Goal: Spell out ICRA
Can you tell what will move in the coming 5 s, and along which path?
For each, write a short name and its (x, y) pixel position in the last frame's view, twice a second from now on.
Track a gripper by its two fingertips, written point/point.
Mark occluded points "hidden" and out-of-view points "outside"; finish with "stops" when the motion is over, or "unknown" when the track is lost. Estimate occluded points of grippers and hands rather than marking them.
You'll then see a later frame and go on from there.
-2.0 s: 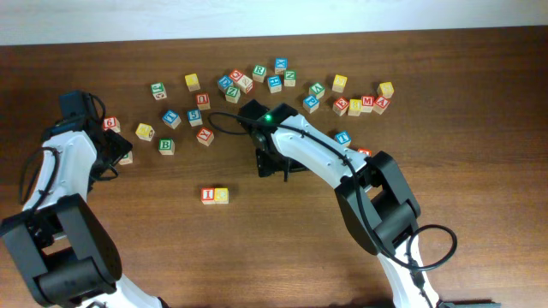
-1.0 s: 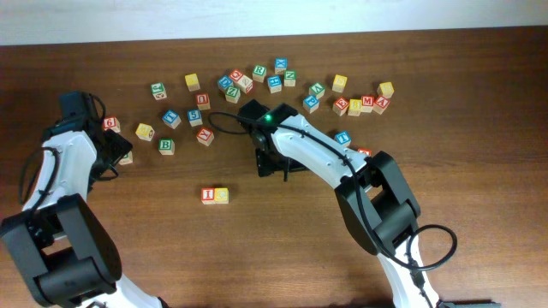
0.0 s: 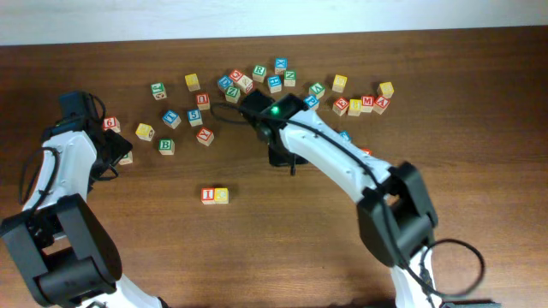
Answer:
robot's right gripper: (301, 155)/(301, 155) (292, 150)/(310, 147) (281, 151)/(321, 146) (281, 151)/(321, 146) (281, 151)/(321, 146) (281, 151)/(321, 146) (281, 151)/(321, 146) (281, 151)/(321, 146) (273, 142)/(313, 139) (276, 89)/(276, 89) (309, 40)/(325, 37)

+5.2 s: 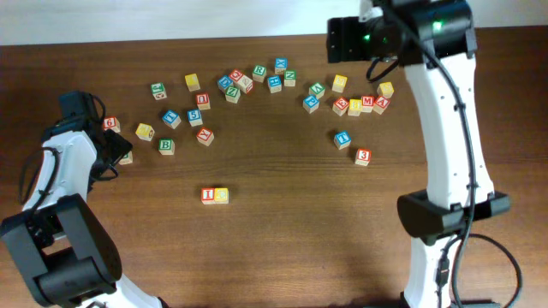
cream block with red lettering: (245, 84) (245, 84) (245, 84) (245, 84) (244, 84) hidden hidden (254, 94) (254, 98) (254, 99) (245, 104)
robot's right gripper: (327, 45)/(370, 43) (306, 25)/(340, 20) (244, 33)/(259, 25) (245, 58)/(251, 54) (245, 70)/(257, 63) (239, 74)/(261, 61) (239, 77)/(264, 65) (246, 89)/(272, 78) (254, 79)/(261, 76) (273, 84)/(278, 83) (270, 86)/(284, 81)

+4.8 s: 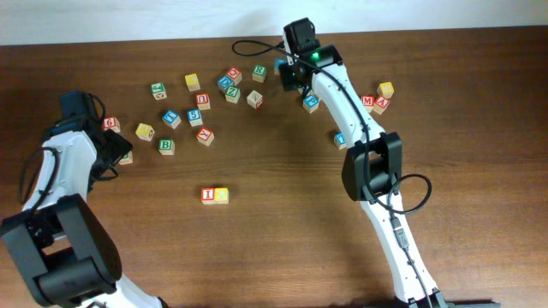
cream block with red lettering: (254, 99) (232, 111) stops
robot's right gripper: (286, 78)/(299, 74) (234, 100)/(249, 93) (231, 55)/(240, 51) (243, 62)/(266, 54) (242, 71)/(272, 58) (250, 78)/(274, 69) (256, 77)/(275, 70) (253, 76)/(278, 66) (257, 80)/(271, 75) (263, 90)/(276, 85) (245, 76)/(273, 65)

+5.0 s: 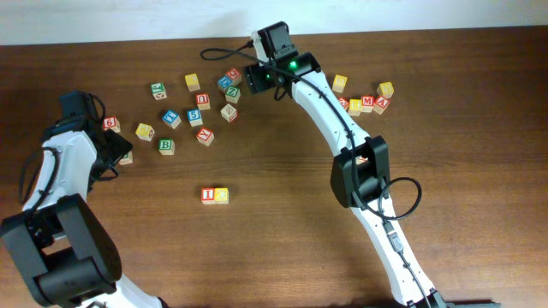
green R letter block: hidden hidden hidden hidden (284, 108) (281, 147) (279, 155) (278, 163) hidden hidden hidden
robot's right gripper: (245, 76)/(273, 65) (249, 69)/(274, 60) (260, 69)/(270, 65) (262, 53)/(271, 50) (273, 109)/(282, 105) (253, 129)/(287, 117) (274, 141)/(286, 139) (259, 174)/(283, 167) (237, 179)/(260, 172) (240, 185)/(264, 177) (257, 179)/(282, 168)

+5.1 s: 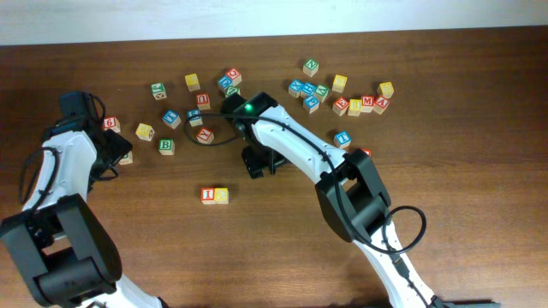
robot's right gripper: (262, 174)/(287, 163) (266, 166)/(292, 157) (263, 175)/(279, 168) (248, 163)/(259, 157) (241, 165)/(255, 160) (241, 171)/(266, 160) (237, 161)/(264, 150) (248, 155)/(261, 149) (256, 152)/(265, 148) stops

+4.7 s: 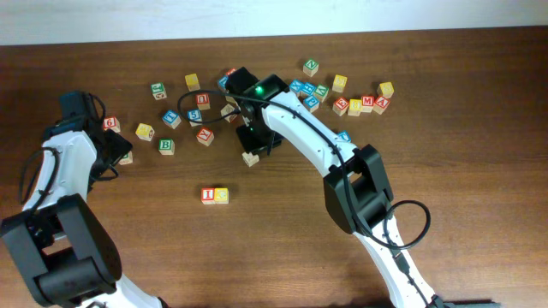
robot's right gripper: (254, 151)/(263, 148) (263, 148)/(272, 145) (272, 154)/(282, 151) (248, 169)/(259, 165) (239, 163)/(259, 156) (234, 160)/(252, 154) (234, 169)/(253, 163) (229, 173)/(249, 166) (225, 173)/(256, 161) (218, 156)/(252, 143) (230, 144)/(264, 131)

